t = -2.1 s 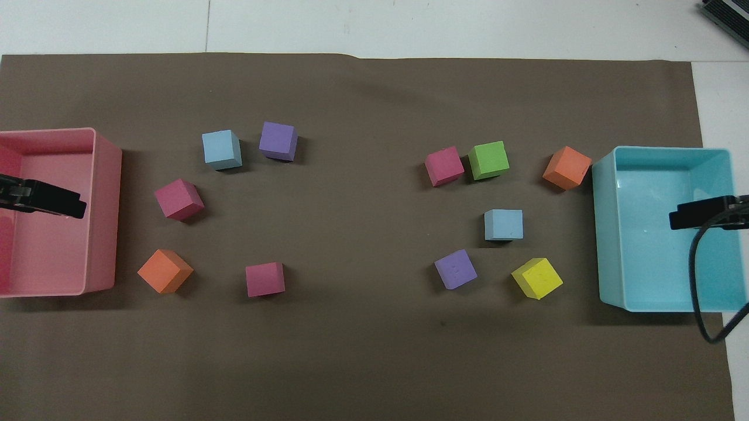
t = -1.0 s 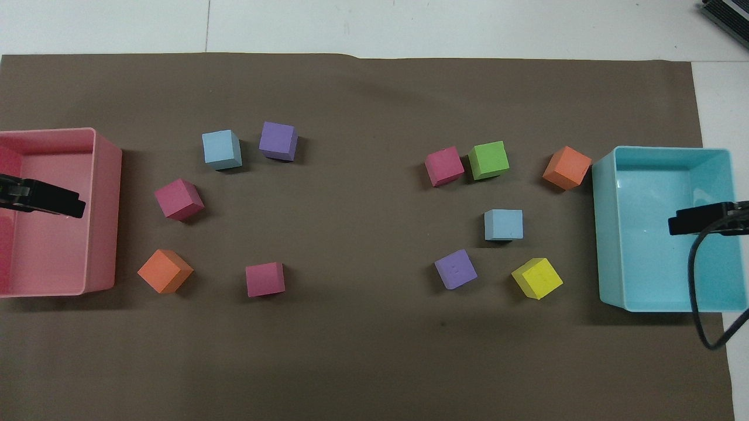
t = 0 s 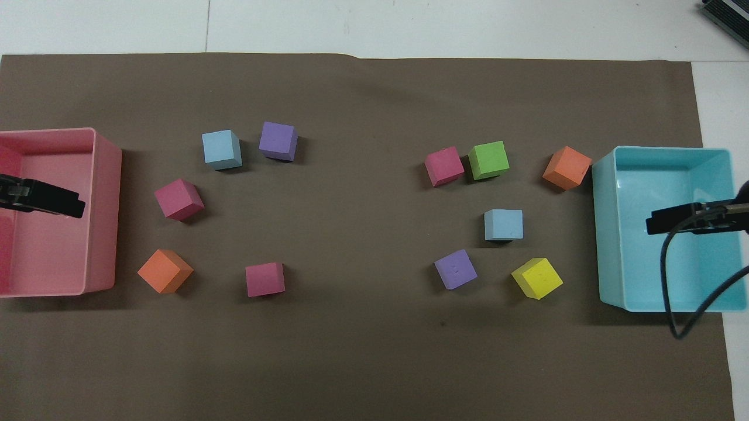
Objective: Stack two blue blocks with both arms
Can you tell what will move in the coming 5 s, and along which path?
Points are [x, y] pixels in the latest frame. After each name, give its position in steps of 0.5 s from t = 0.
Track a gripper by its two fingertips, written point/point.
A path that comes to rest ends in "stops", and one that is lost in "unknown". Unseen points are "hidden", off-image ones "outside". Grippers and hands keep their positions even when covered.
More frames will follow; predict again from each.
light blue block: [503, 225] [503, 225] [503, 225] [503, 225] [503, 225] [503, 225] [504, 224] [508, 220] [511, 205] [476, 200] [423, 204]
robot's right gripper: [718, 223]/[653, 226] [634, 206]/[579, 213] [577, 203]/[532, 203] [539, 223]/[498, 220] [529, 232]/[489, 229] [522, 236]/[483, 234] [516, 236]/[486, 234] [512, 229]/[490, 230] [528, 217]/[504, 220] [503, 211]/[477, 215] [433, 218]/[406, 220]

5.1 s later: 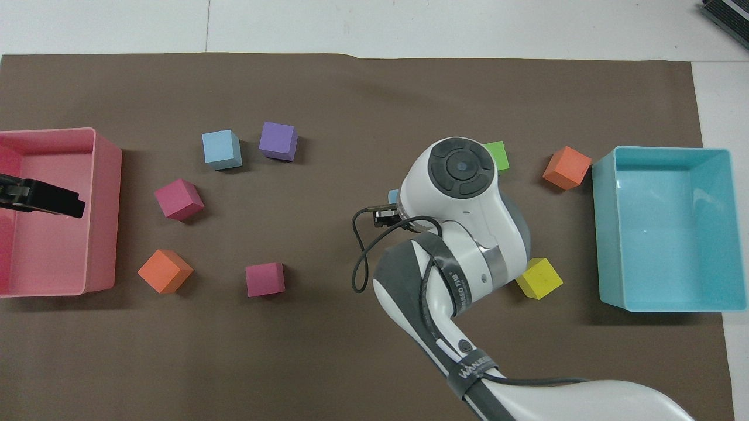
light blue block: [408, 206] hidden hidden hidden hidden hidden [359, 218] stops
robot's left gripper: [71, 207]/[2, 199] [71, 207]/[2, 199] [71, 207]/[2, 199] [71, 207]/[2, 199] [71, 207]/[2, 199] [71, 207]/[2, 199] [71, 209]/[3, 200] [88, 188]/[22, 180] [155, 147]/[100, 147] [216, 138]/[171, 140] [242, 147]/[201, 149]
robot's right gripper: [420, 220]/[393, 221] [371, 224]/[346, 225] [364, 223]/[340, 224] [368, 228]/[344, 229] [373, 228]/[343, 230] [377, 222]/[335, 223] [396, 202]/[349, 201] [422, 195]/[378, 193] [417, 206]/[388, 205] [397, 213]/[396, 212] [391, 217]/[391, 217]

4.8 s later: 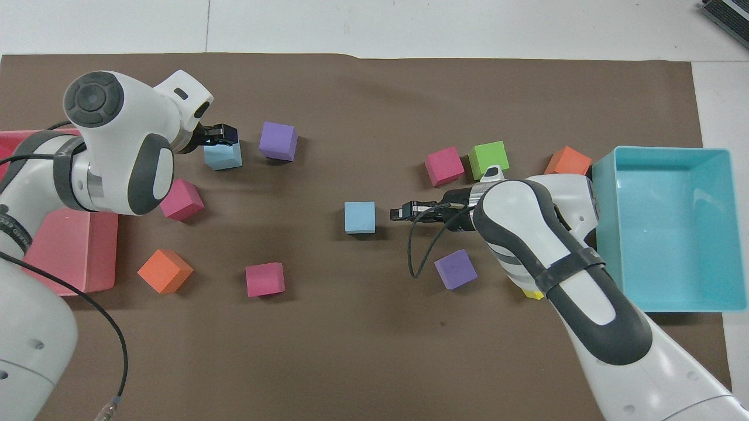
light blue block: [221, 150] [222, 149] [220, 150] [209, 147] [225, 150] [252, 159] [320, 187] hidden [358, 213] [358, 213] hidden
robot's left gripper: [225, 139]/[181, 142] [245, 149]/[205, 153] [234, 146]/[203, 150] [219, 143]/[193, 147] [235, 147]/[207, 149] [308, 173]/[280, 174] [353, 197]/[325, 197] [363, 208]/[337, 208] [366, 209]/[340, 209] stops

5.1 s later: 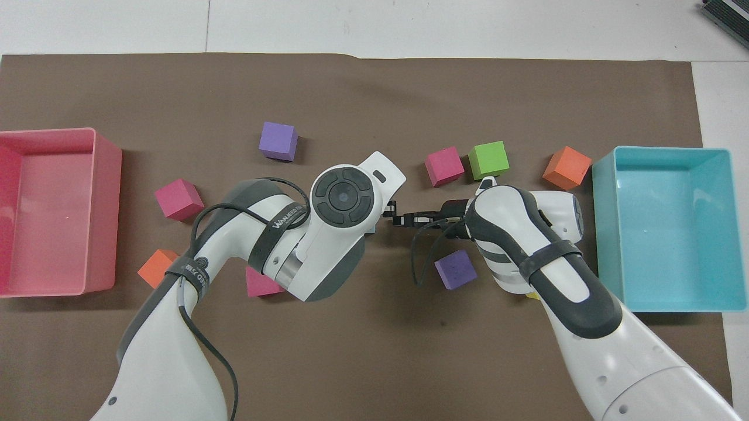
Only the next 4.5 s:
robot's left gripper: [370, 210]/[343, 211] [375, 210]/[338, 211] [376, 208]/[332, 209] [350, 208]/[302, 212] [297, 221]/[246, 221] [216, 211]/[162, 210] [118, 189]/[53, 180] [84, 187]/[15, 181] [85, 207]/[17, 200] [85, 207]/[17, 200]
robot's right gripper: [394, 220]/[394, 220] [394, 220]/[394, 220] [394, 220]/[394, 220] [395, 213]/[395, 213] [415, 196]/[401, 198] [450, 189]/[419, 199] [484, 191]/[444, 203] [558, 182]/[510, 187] [647, 188]/[591, 189] [709, 201]/[644, 200]

